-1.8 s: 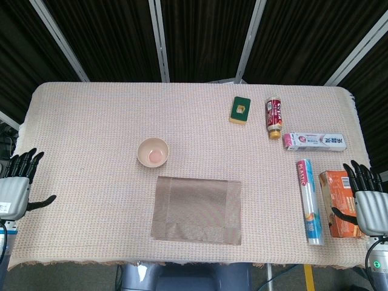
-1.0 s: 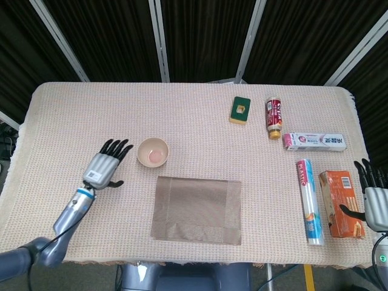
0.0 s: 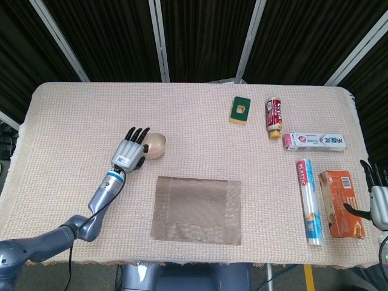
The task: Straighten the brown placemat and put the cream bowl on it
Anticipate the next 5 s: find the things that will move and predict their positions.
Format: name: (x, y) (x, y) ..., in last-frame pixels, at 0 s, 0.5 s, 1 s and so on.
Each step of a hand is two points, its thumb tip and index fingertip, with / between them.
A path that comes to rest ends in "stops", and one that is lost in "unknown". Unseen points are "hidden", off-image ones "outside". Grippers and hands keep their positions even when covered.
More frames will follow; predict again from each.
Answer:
cream bowl: (151, 145) (100, 124) (76, 132) (82, 147) stops
left robot hand: (144, 158)/(147, 151) (95, 136)/(96, 127) (72, 144)/(72, 135) (89, 162)/(90, 124) (121, 202)/(130, 178) (142, 229)/(152, 215) (144, 234)/(153, 225) (149, 235)/(156, 228) (153, 233)/(157, 229) (154, 233)/(156, 230) (169, 213)/(171, 211)
right robot hand: (344, 204)/(360, 160) (341, 205)/(357, 161) (337, 205)/(352, 161) (340, 206)/(356, 162) (344, 206)/(361, 162) (347, 206)/(365, 161) (347, 206)/(366, 161) (348, 205)/(367, 161) stops

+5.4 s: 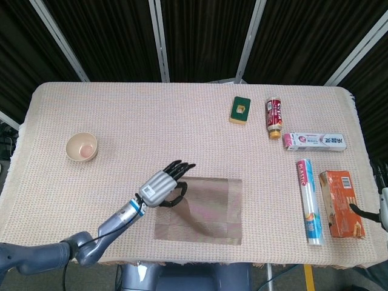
brown placemat: (199, 210) (200, 191) (191, 181) (185, 181) (185, 181) (185, 181) (185, 181) (185, 182) (186, 186) (196, 191) (216, 188)
left robot hand: (181, 198)/(182, 195) (170, 148)/(170, 145) (142, 137)/(138, 120) (104, 150)/(95, 114) (69, 175)/(56, 132) (54, 191)/(40, 146) (53, 192)/(41, 147) (54, 192)/(42, 147) stops
right robot hand: (350, 204)/(370, 161) (353, 204)/(373, 160) (349, 205)/(368, 161) (324, 208)/(329, 164) (280, 217)/(269, 185) (250, 225)/(233, 205) (240, 226)/(223, 209) (235, 224)/(223, 212) (233, 224)/(228, 218) (245, 226)/(240, 220) (266, 198)/(260, 193)

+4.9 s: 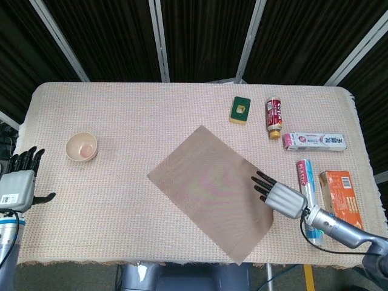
brown placemat: (216, 191) (218, 177) (219, 178) (219, 178) (219, 178) (221, 178) (224, 178) stops
left robot hand: (55, 193)/(44, 149) (55, 193)/(44, 149) (69, 189)/(64, 145) (119, 181)/(129, 154) (145, 178)/(160, 159) (152, 178)/(167, 164) (157, 178)/(172, 162) (159, 177)/(173, 161) (159, 182)/(173, 168) (162, 180)/(173, 170) (164, 177)/(169, 172)
right robot hand: (268, 205)/(262, 199) (258, 170)/(252, 165) (282, 173)/(261, 142) (308, 200)/(312, 158) (318, 210)/(329, 165) (321, 208)/(334, 163) stops

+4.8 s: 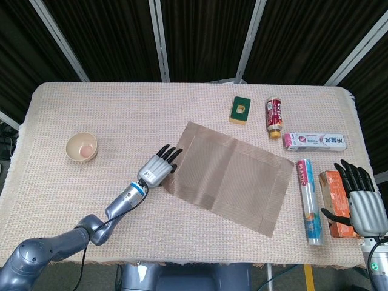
cream bowl: (82, 147) (82, 147) (82, 147) (82, 147) (82, 147) (82, 147) (82, 147) (82, 146) (78, 142) (98, 142) (161, 170)
brown placemat: (226, 178) (222, 179) (212, 185) (198, 193) (192, 195) stops
left robot hand: (165, 178)/(173, 172) (162, 180)/(164, 176) (154, 195)/(156, 192) (140, 212)/(144, 207) (128, 224)/(145, 204) (116, 208)/(130, 172) (85, 173)/(88, 140) (79, 162)/(78, 143) (80, 157)/(79, 151) (98, 159)/(97, 155) (152, 187)/(153, 184)
right robot hand: (321, 209)/(334, 164) (320, 210)/(333, 164) (318, 211)/(329, 165) (316, 213)/(327, 167) (315, 213)/(326, 167) (314, 214)/(326, 168) (314, 214)/(324, 168) (315, 213)/(324, 167) (315, 212)/(324, 167) (316, 211)/(325, 167) (318, 210)/(329, 165)

